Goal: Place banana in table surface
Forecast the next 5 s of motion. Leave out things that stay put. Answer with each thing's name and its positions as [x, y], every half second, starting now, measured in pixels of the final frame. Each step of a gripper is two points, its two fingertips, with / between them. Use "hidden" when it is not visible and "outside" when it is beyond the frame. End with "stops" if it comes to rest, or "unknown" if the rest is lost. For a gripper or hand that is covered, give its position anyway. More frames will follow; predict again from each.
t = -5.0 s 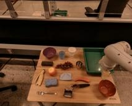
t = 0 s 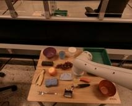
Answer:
robot's right gripper: [74, 84]/[71, 69] [72, 84]/[69, 69] [70, 85]/[66, 71] [55, 90]/[51, 74] [40, 91]/[35, 76] [26, 90]/[21, 76] [28, 85]/[22, 72] [29, 85]/[24, 73] [30, 84]/[25, 72] [34, 82]/[28, 71] [37, 83]/[31, 72]

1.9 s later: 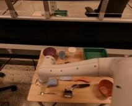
robot's right gripper: [43, 91]/[38, 76] [28, 90]/[23, 76] [27, 86]/[22, 73] [29, 85]/[24, 73] [30, 84]/[24, 73] [34, 82]/[28, 71] [36, 82]/[30, 71] [38, 82]/[33, 72] [39, 82]/[34, 71] [40, 82]/[35, 71] [41, 81]/[36, 71]

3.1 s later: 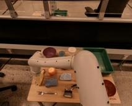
robot's right gripper: [37, 83]/[31, 72] [38, 82]/[33, 72] [39, 82]/[34, 71] [40, 82]/[35, 71] [41, 81]/[36, 71] [41, 81]/[36, 71] [41, 81]/[36, 71] [41, 81]/[36, 71] [41, 81]/[36, 71] [40, 80]/[37, 72] [39, 76]/[39, 75]

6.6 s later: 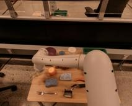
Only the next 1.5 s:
robot's right gripper: [37, 74]/[36, 73] [36, 74]/[36, 74] [36, 78]/[32, 72] [38, 80]/[31, 70]

